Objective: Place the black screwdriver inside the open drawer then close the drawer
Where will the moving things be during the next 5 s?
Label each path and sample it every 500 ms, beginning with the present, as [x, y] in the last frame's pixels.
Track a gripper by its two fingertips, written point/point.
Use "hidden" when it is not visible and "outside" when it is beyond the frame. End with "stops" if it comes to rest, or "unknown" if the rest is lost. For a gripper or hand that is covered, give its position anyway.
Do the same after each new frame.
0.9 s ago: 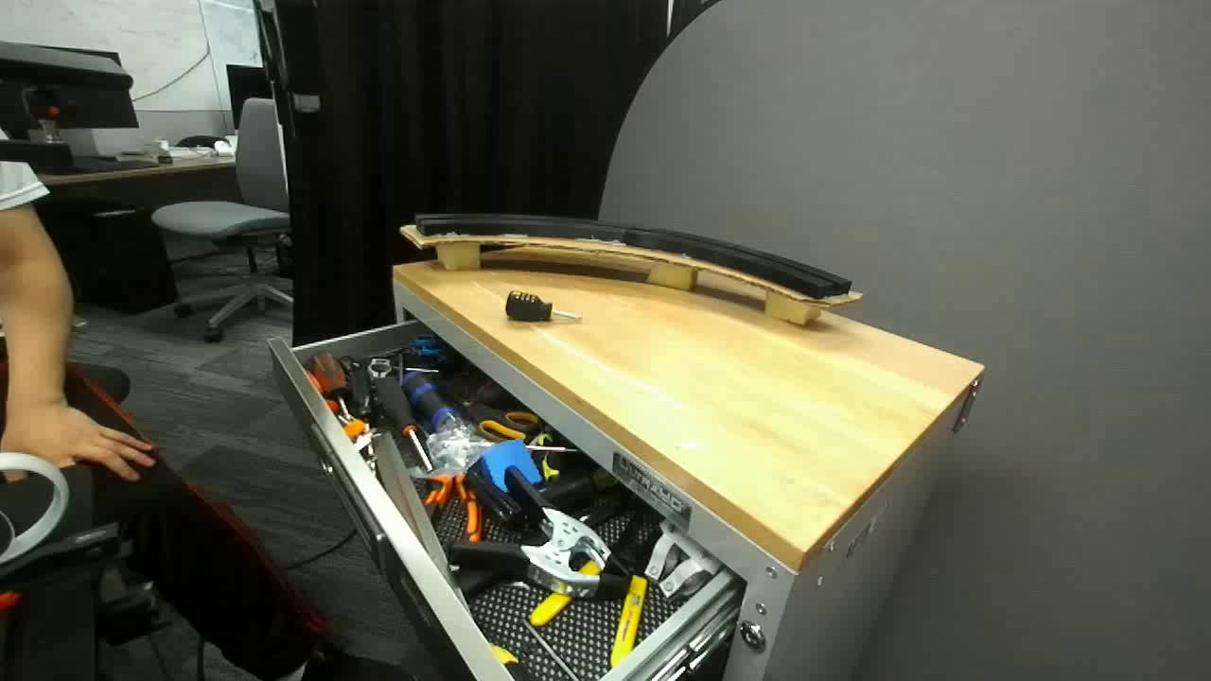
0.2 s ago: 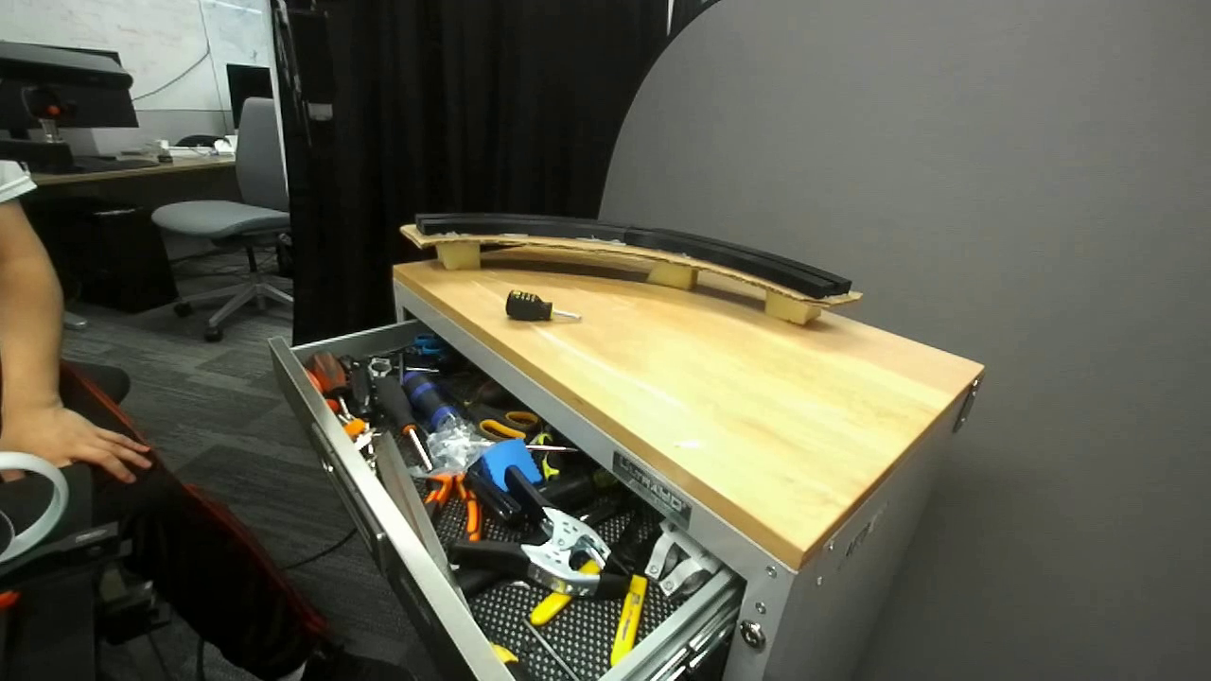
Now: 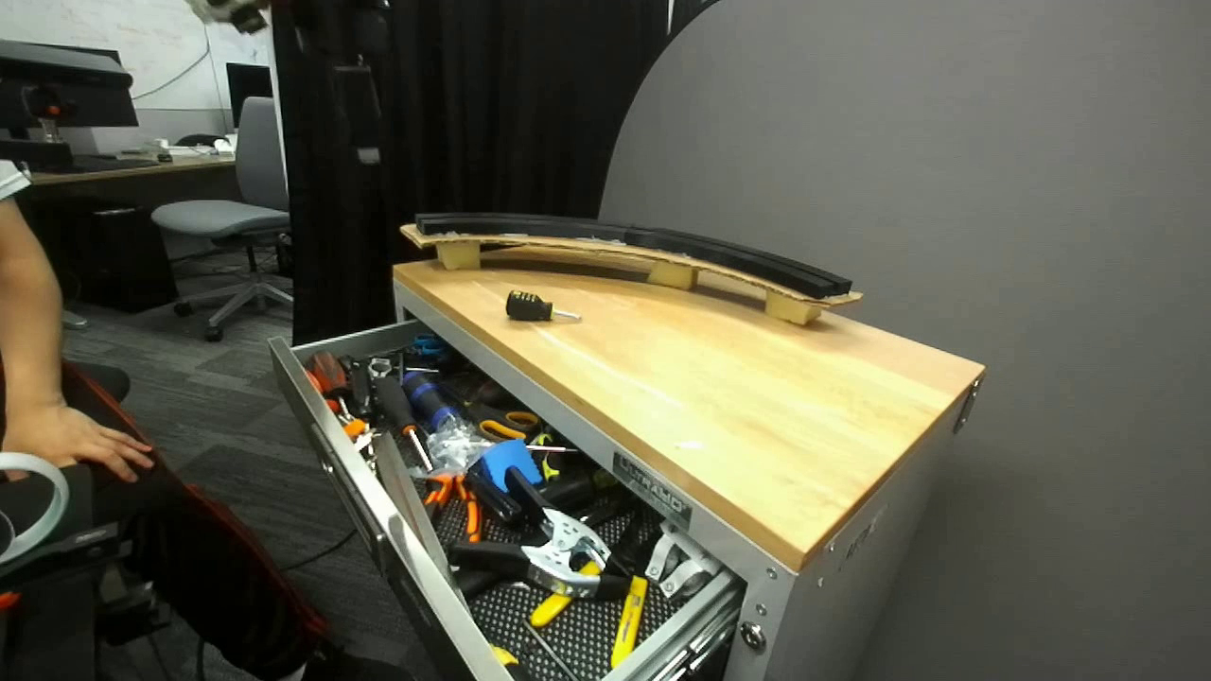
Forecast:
black stubby screwdriver: [537, 308] [537, 308] [537, 308] [537, 308] [539, 306] [528, 312] [469, 316] [458, 357] [449, 393] stops
gripper: [374, 185]/[369, 172] [497, 254]/[497, 246] [541, 285]/[544, 274] [517, 294]/[527, 287] [530, 311]/[534, 308] [520, 319]/[522, 318] [463, 324]/[459, 320] [406, 348]/[398, 335] [343, 361]/[331, 330] [330, 438]/[304, 394] [304, 488]/[285, 448]

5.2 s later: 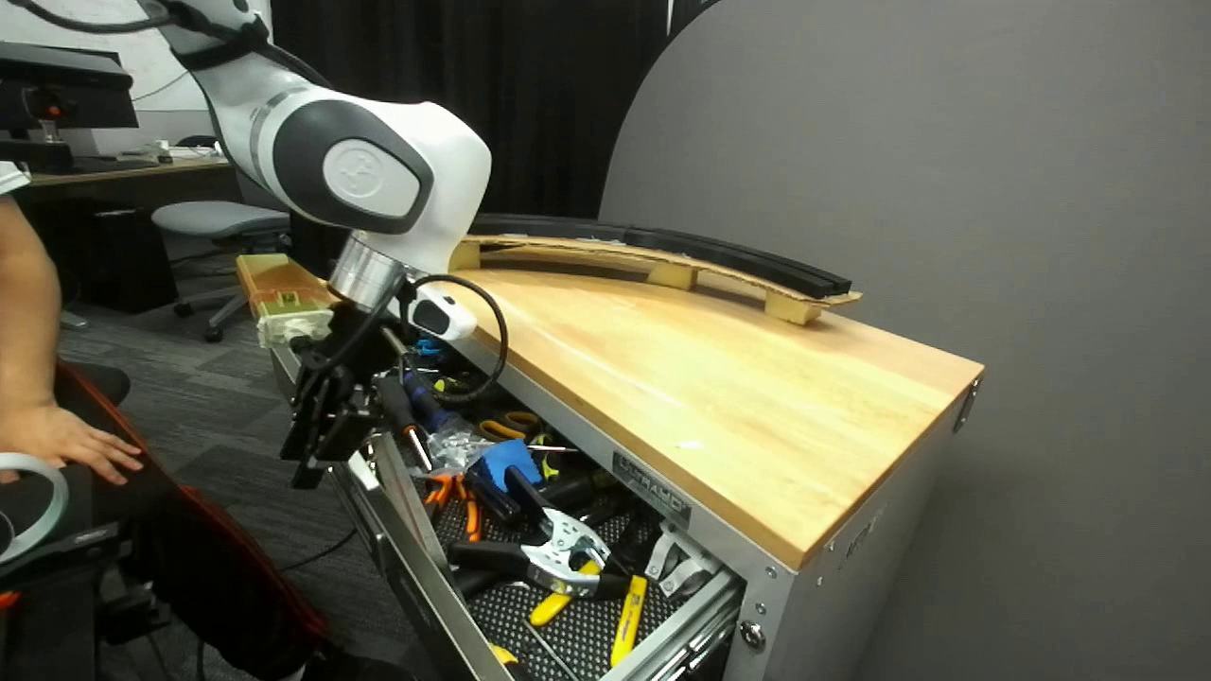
black stubby screwdriver: [450, 393] hidden hidden hidden hidden hidden [509, 409] [509, 409] hidden hidden hidden
metal tool drawer: [498, 496] [514, 499] [537, 497] [545, 496] [544, 496] [541, 496] [541, 496] [541, 496] [548, 494] [562, 488] [564, 488]
gripper: [304, 490]/[291, 461] [344, 457]/[344, 457] [408, 430]/[408, 430] [423, 425]/[423, 425] [423, 425]/[423, 425] [410, 406]/[410, 406] [396, 373]/[395, 373] [381, 390]/[381, 390] [415, 416]/[415, 415] [453, 409]/[453, 409] [449, 375]/[449, 374]

